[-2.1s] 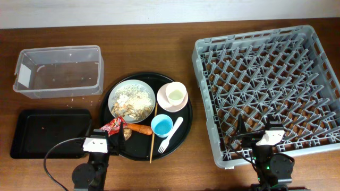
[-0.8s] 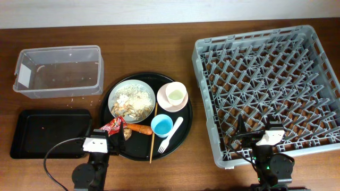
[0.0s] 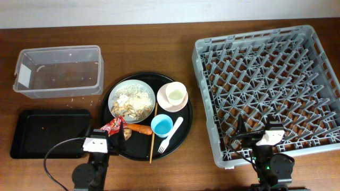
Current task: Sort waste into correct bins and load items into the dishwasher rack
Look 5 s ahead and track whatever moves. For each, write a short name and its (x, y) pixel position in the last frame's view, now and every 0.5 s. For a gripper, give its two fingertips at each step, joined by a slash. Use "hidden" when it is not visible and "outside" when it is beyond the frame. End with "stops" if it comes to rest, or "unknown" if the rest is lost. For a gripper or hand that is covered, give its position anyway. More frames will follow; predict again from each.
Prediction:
crumpled white tissue: (123, 100) (123, 100) (123, 100) hidden hidden hidden hidden hidden hidden hidden (80, 71)
robot's left gripper: (92, 120)/(121, 122) (92, 120)/(121, 122) (88, 121)/(118, 122) (91, 102)/(120, 103) (104, 98)/(129, 98) (112, 104)/(129, 104) (119, 102)/(123, 102) (119, 98)/(119, 98) (80, 67)/(83, 66) (69, 74)/(91, 69) (105, 121)/(125, 116)
robot's right gripper: (240, 116)/(267, 115) (240, 115)/(267, 115) (237, 122)/(265, 119) (237, 124)/(264, 124) (235, 124)/(262, 125) stops

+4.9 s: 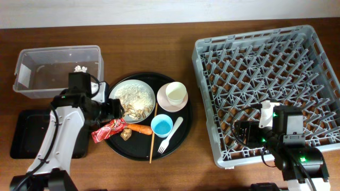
red wrapper: (109, 130) (109, 131) (108, 132) (118, 141) (118, 141) (119, 141) (119, 141) (117, 143) (117, 137) (116, 132) hidden
robot's left gripper: (104, 116)/(124, 112) (100, 124)/(121, 120) (105, 120)/(125, 117) (115, 125)/(115, 125) (115, 136)/(127, 133) (118, 140)/(129, 137) (121, 141)/(127, 139) (122, 145)/(122, 145) (121, 137)/(121, 137) (113, 110)/(113, 110) (82, 65)/(85, 64)

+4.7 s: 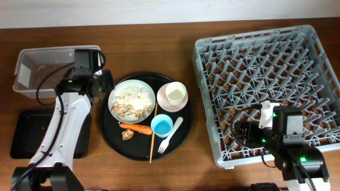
brown food lump: (127, 135) (127, 135) (127, 135) (127, 135) hidden hidden hidden hidden (66, 143) stops
robot's left gripper: (102, 81)/(102, 81) (72, 69)/(88, 63) (108, 109)/(123, 106) (118, 134)/(132, 130) (121, 139)/(132, 135) (125, 139)/(127, 138) (85, 125)/(88, 123) (80, 137)/(91, 128) (116, 131)/(130, 124) (131, 134)/(146, 125) (131, 141)/(142, 136)

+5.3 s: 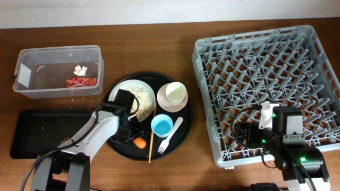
carrot: (132, 136) (121, 137) (91, 134) (71, 137) (65, 137) stops
blue cup: (162, 126) (162, 126) (162, 126) (162, 126) (162, 126) (162, 126) (164, 126) (166, 128) (162, 125) (162, 125) (171, 114)
robot's left gripper: (131, 141)/(140, 136) (126, 144)/(131, 141) (80, 135)/(85, 130) (62, 139)/(71, 127) (69, 137)/(80, 124) (102, 126)/(116, 119) (135, 120)/(148, 118) (146, 121)/(159, 121) (142, 111)/(156, 111) (150, 125)/(160, 126) (164, 115)/(164, 115)
robot's right gripper: (235, 126)/(262, 127) (235, 126)/(262, 127) (235, 126)/(262, 127) (235, 126)/(262, 127) (235, 126)/(262, 127) (233, 127)/(260, 127) (231, 128)/(257, 128) (231, 128)/(257, 128) (231, 128)/(257, 128) (231, 128)/(257, 129) (229, 126)/(255, 126)

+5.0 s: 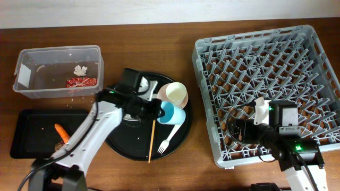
blue cup: (172, 114) (183, 105) (185, 108) (195, 113) (210, 105) (236, 94) (262, 82) (280, 92) (298, 107) (312, 119) (313, 119)
robot's left gripper: (164, 113)/(164, 113) (179, 103)/(179, 103) (182, 105)/(182, 105) (191, 110)/(191, 110) (191, 108)/(192, 108) (157, 111)/(163, 111) (116, 108)/(124, 107) (115, 110)/(122, 109) (114, 110)/(122, 109) (113, 110)/(123, 109) (129, 89)/(141, 89)
robot's right gripper: (228, 124)/(253, 124) (203, 119)/(211, 102) (202, 123)/(204, 104) (198, 127)/(199, 107) (198, 124)/(198, 109) (198, 114)/(202, 106) (248, 89)/(263, 89) (315, 101)/(328, 112) (314, 106)/(332, 122) (300, 99)/(322, 119) (251, 100)/(276, 109)

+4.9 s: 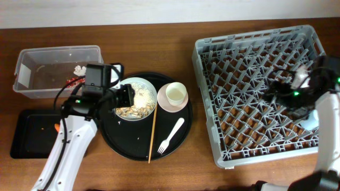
cream cup: (176, 93) (176, 93) (174, 94) (173, 91) (178, 95) (185, 104) (184, 104) (187, 103) (222, 90) (299, 77) (303, 95)
robot's left gripper: (123, 93)/(135, 91) (157, 86)/(168, 87) (165, 90)/(169, 91) (154, 88)/(154, 88) (176, 95)/(176, 95) (179, 99)/(179, 99) (180, 99)/(180, 99) (178, 98)/(179, 100) (131, 102)/(138, 102) (126, 103)/(133, 102) (126, 103)/(133, 102)
robot's right gripper: (260, 98)/(284, 109) (239, 106)/(265, 110) (239, 106)/(266, 109) (239, 106)/(266, 109) (219, 102)/(234, 93) (195, 120)/(199, 97) (190, 120)/(192, 102) (190, 117)/(192, 104) (222, 98)/(236, 93) (300, 89)/(315, 96) (296, 96)/(309, 104)

